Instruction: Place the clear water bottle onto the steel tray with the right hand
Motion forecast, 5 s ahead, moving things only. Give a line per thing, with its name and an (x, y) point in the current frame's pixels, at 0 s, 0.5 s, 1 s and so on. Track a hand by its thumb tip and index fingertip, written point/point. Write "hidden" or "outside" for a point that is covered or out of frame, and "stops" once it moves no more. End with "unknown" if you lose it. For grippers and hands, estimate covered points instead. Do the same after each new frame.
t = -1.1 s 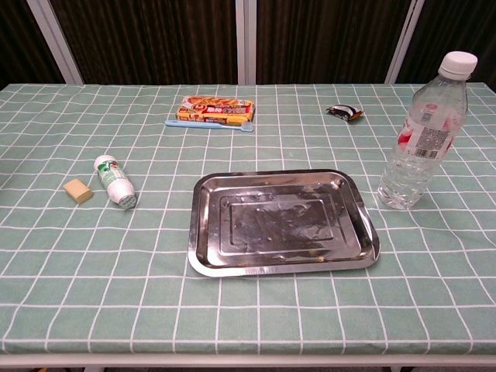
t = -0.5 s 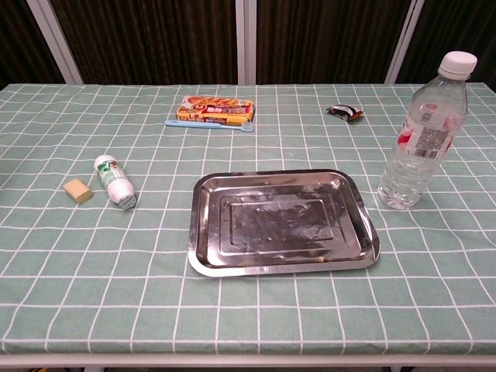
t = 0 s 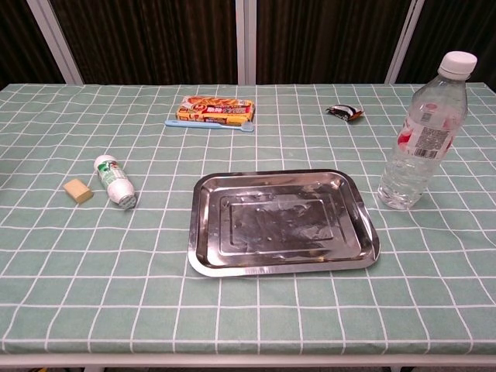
clear water bottle: (425, 136) (421, 136) (422, 135) (420, 33) (421, 29) (410, 51) (419, 69) (412, 64) (452, 77) (346, 149) (284, 161)
right robot hand: outside (408, 150)/(410, 81) (391, 135)/(398, 107) (387, 5)/(403, 0) (389, 3)/(404, 0) (376, 29)/(388, 16) (384, 62)/(392, 33) (374, 56)/(383, 27) (415, 71)/(424, 41) (312, 153)/(317, 122) (250, 170)/(255, 136)

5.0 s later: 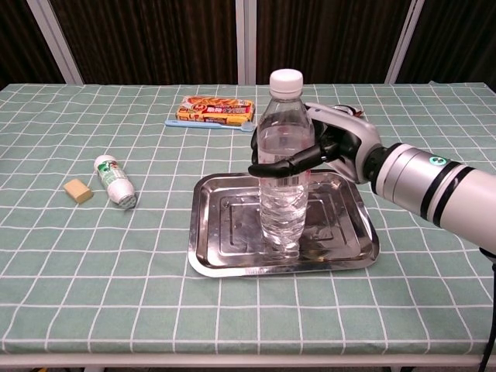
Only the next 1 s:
right robot hand: (250, 170)/(255, 136) (263, 194)/(250, 112) (354, 203)/(316, 120)

